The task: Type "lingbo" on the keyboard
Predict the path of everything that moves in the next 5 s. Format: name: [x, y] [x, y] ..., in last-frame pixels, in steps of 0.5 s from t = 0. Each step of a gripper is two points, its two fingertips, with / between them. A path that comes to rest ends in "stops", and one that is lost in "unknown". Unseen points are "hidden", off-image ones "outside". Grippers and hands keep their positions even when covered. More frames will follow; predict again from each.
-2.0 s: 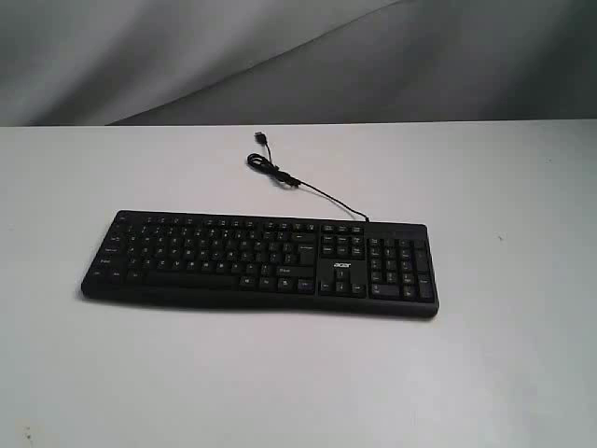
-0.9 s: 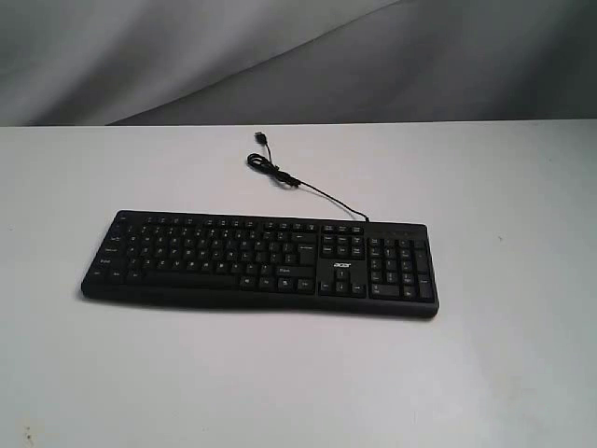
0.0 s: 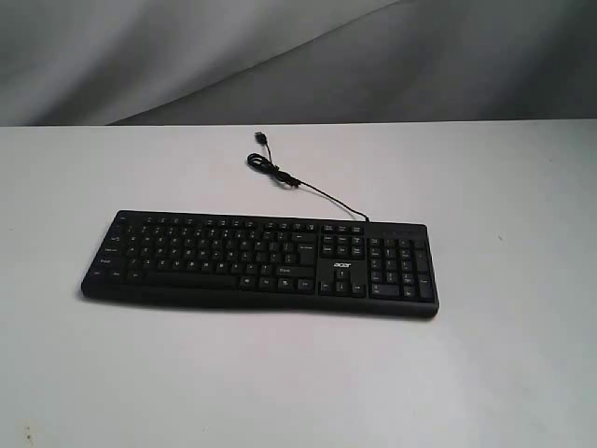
robot's right gripper: outside outside [337, 166]/[337, 166] [243, 255]/[243, 255] [238, 257]/[238, 257] [241, 255]/[241, 255] [222, 230]/[222, 230] [222, 239]/[222, 239] [223, 241]/[223, 241] [207, 242]/[207, 242] [197, 264]/[197, 264]

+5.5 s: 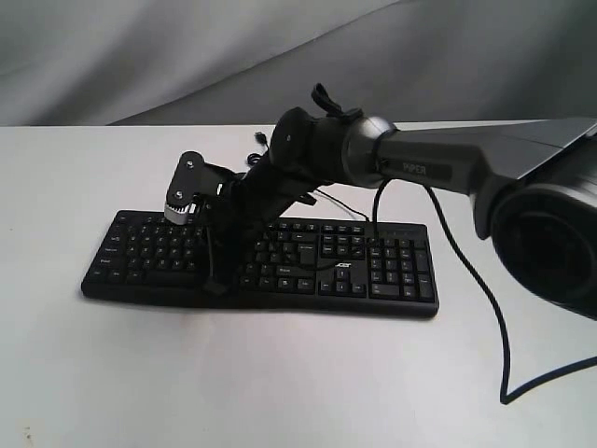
robot's right gripper: [198, 262]/[198, 262] [195, 250]/[195, 250] [187, 237]/[187, 237] [179, 243]/[179, 243] [182, 250]/[182, 250] [184, 254]/[184, 254] [176, 262]/[176, 262] [182, 262]/[182, 262] [183, 263]/[183, 263] [188, 242]/[188, 242] [238, 232]/[238, 232]

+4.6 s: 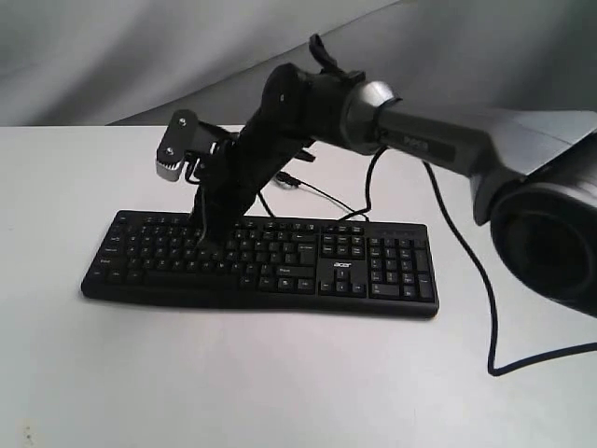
robot's right gripper: [194, 225]/[194, 225] [240, 235]/[240, 235] [236, 233]/[236, 233] [237, 239]/[237, 239] [238, 236]/[238, 236] [279, 60]/[279, 60] outside outside stops

